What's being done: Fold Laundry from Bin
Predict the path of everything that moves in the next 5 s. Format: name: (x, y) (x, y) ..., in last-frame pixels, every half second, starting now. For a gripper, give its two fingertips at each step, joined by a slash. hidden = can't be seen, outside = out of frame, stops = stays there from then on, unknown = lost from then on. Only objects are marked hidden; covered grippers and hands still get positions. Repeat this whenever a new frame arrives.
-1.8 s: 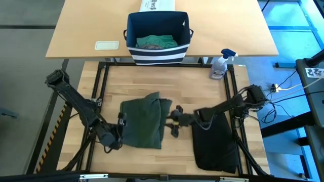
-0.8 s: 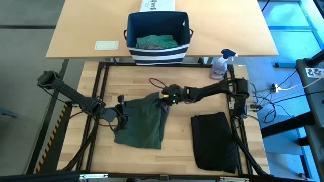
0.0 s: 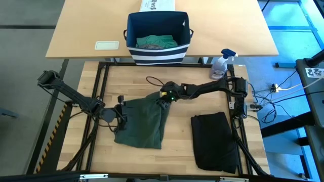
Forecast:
robot's left gripper: (136, 108)/(137, 115) (136, 108)/(137, 115) (136, 108)/(137, 115) (136, 108)/(137, 115) (136, 108)/(137, 115) (137, 107)/(137, 114) (137, 107)/(137, 114) (137, 108)/(137, 114) (137, 109)/(137, 116) (138, 112)/(138, 119) (146, 127)/(144, 134)
robot's right gripper: (157, 105)/(160, 101) (158, 98)/(161, 94) (156, 97)/(158, 95) (154, 99)/(156, 96) (156, 97)/(156, 91) (154, 101)/(153, 96) (159, 101)/(159, 101) (161, 107)/(161, 107) (168, 103)/(168, 103) (170, 99)/(170, 97) (170, 105)/(170, 101)

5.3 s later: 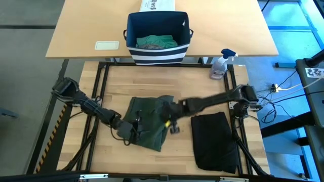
robot's left gripper: (151, 125)/(149, 132) (159, 141)/(157, 147) (157, 142)/(155, 145) (152, 150)/(151, 152) (145, 133)/(144, 136) (135, 116)/(135, 119) (136, 112)/(136, 115) (136, 112)/(137, 115) (136, 113)/(137, 116) (136, 118)/(136, 121) (127, 118)/(128, 121)
robot's right gripper: (164, 124)/(163, 119) (163, 123)/(163, 119) (164, 114)/(164, 110) (164, 116)/(164, 112) (165, 124)/(164, 119) (170, 136)/(168, 132) (168, 138)/(163, 128) (166, 130)/(160, 124) (162, 126)/(158, 122) (160, 120)/(160, 120) (167, 119)/(166, 119)

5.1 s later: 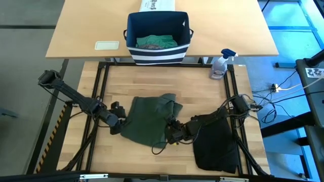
robot's left gripper: (126, 119)/(126, 122) (125, 111)/(126, 117) (126, 110)/(129, 114) (129, 109)/(131, 112) (130, 109)/(132, 112) (134, 111)/(135, 114) (136, 112)/(137, 115) (137, 113)/(137, 115) (137, 115)/(137, 116) (137, 115)/(137, 116) (138, 113)/(138, 113)
robot's right gripper: (167, 120)/(167, 120) (166, 125)/(165, 121) (168, 136)/(169, 129) (164, 142)/(166, 136) (167, 141)/(169, 137) (172, 136)/(174, 132) (174, 136)/(177, 133) (170, 132)/(177, 130) (165, 127)/(172, 127) (164, 123)/(171, 122) (167, 121)/(167, 121)

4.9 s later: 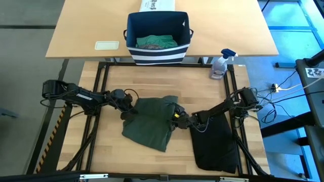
dark green folded shirt: (151, 122) (159, 120) (167, 120) (180, 126) (194, 132) (199, 135) (205, 139) (210, 141) (213, 142) (214, 140) (214, 138)
robot's left gripper: (137, 113)/(138, 113) (142, 112)/(142, 112) (150, 115)/(150, 115) (157, 122)/(157, 122) (175, 136)/(175, 136) (183, 134)/(183, 134) (189, 136)/(189, 136) (191, 144)/(191, 144) (192, 145)/(192, 145) (194, 133)/(194, 135) (191, 127)/(191, 132)
robot's right gripper: (167, 121)/(168, 121) (169, 116)/(169, 116) (183, 118)/(183, 118) (199, 126)/(199, 126) (214, 134)/(214, 134) (224, 135)/(225, 135) (230, 133)/(230, 133) (235, 144)/(235, 144) (239, 144)/(239, 144) (238, 139)/(239, 139) (233, 133)/(234, 133)

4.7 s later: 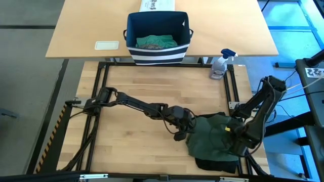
dark green folded shirt: (214, 139) (214, 138) (214, 137) (214, 137) (214, 137) (214, 137) (214, 137) (215, 140) (216, 145) stops
robot's left gripper: (194, 131)/(194, 134) (191, 123)/(191, 128) (187, 115)/(186, 121) (181, 127)/(179, 132) (160, 111)/(161, 116) (158, 109)/(158, 114) (158, 110)/(158, 115) (157, 110)/(158, 116) (157, 112)/(157, 118) (156, 116)/(157, 121) (157, 116)/(157, 121)
robot's right gripper: (236, 138)/(236, 138) (234, 134)/(236, 133) (228, 132)/(236, 127) (206, 141)/(209, 133) (205, 154)/(206, 146) (205, 163)/(205, 154) (208, 159)/(209, 151) (212, 158)/(212, 158) (215, 168)/(215, 168) (213, 172)/(214, 162) (208, 140)/(210, 137)

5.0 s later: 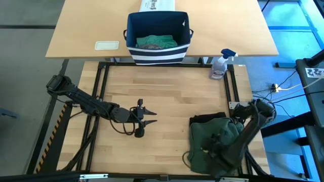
navy and white striped bin: (158, 38) (158, 38) (158, 38) (158, 38) (158, 38) (158, 38) (158, 38) (157, 43) (157, 50) (156, 57) (155, 64)
teal green garment: (157, 42) (157, 42) (157, 42) (157, 42) (157, 42) (157, 42) (157, 42) (156, 47) (156, 54) (155, 61) (154, 67)
gray garment: (152, 49) (152, 49) (152, 49) (152, 49) (152, 49) (152, 49) (152, 49) hidden hidden hidden (156, 80)
robot's left gripper: (157, 116)/(157, 121) (157, 116)/(157, 122) (157, 115)/(157, 121) (158, 109)/(158, 115) (159, 87)/(159, 89) (152, 60)/(152, 62) (146, 46)/(148, 51) (148, 47)/(149, 53) (151, 61)/(151, 61) (147, 67)/(147, 67) (148, 87)/(148, 87)
robot's right gripper: (208, 140)/(210, 137) (208, 130)/(208, 130) (204, 126)/(204, 126) (196, 110)/(196, 110) (176, 94)/(176, 94) (177, 65)/(177, 65) (178, 62)/(178, 62) (178, 64)/(178, 64) (178, 63)/(178, 62) (179, 62)/(180, 58) (179, 65)/(180, 61)

